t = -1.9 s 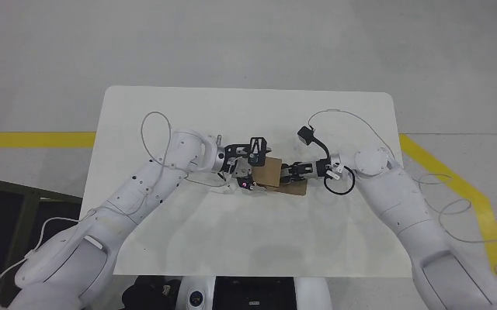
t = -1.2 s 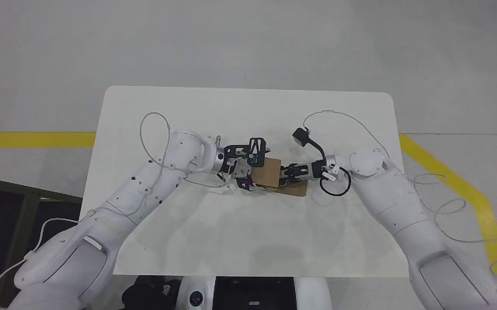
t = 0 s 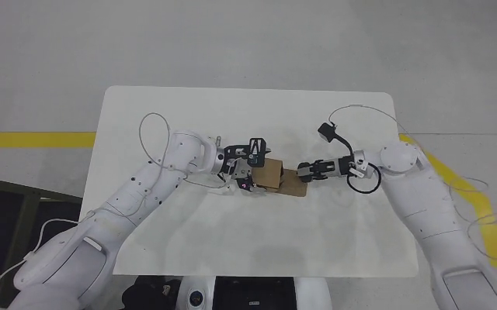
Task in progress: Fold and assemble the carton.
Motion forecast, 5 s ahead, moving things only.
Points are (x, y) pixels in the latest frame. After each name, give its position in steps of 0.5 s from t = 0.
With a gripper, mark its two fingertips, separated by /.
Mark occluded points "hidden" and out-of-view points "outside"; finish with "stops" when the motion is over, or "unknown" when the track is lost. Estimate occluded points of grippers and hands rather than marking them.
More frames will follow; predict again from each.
right gripper: (297, 172)/(297, 175) (301, 186)/(304, 187) (301, 187)/(304, 188) (298, 184)/(301, 186) (293, 184)/(297, 187) (288, 180)/(292, 183) (284, 175)/(288, 180) (284, 172)/(286, 177) stops

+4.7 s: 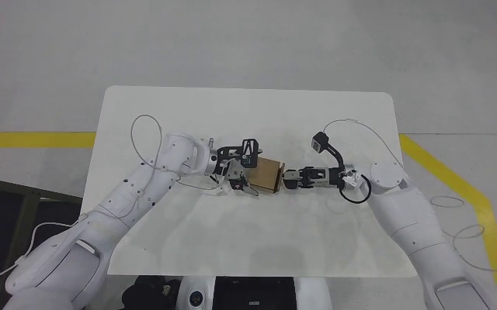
right gripper: (282, 175)/(283, 178) (282, 175)/(283, 178) (280, 177)/(281, 181) (279, 179)/(281, 182) (279, 179)/(281, 183) (278, 177)/(280, 181) (277, 175)/(280, 178) (279, 175)/(283, 179) (278, 179)/(281, 182) (279, 184)/(281, 187) (279, 185)/(281, 187)

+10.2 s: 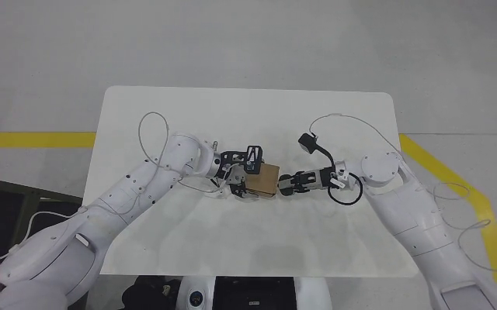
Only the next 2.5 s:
left gripper: (264, 161)/(259, 196) (264, 162)/(259, 196) (262, 153)/(257, 197) (236, 123)/(242, 168) (215, 97)/(230, 142) (201, 80)/(222, 122)
right gripper: (277, 185)/(279, 187) (274, 184)/(276, 187) (287, 175)/(290, 177) (303, 163)/(305, 165) (320, 149)/(322, 150) (336, 134)/(339, 136)

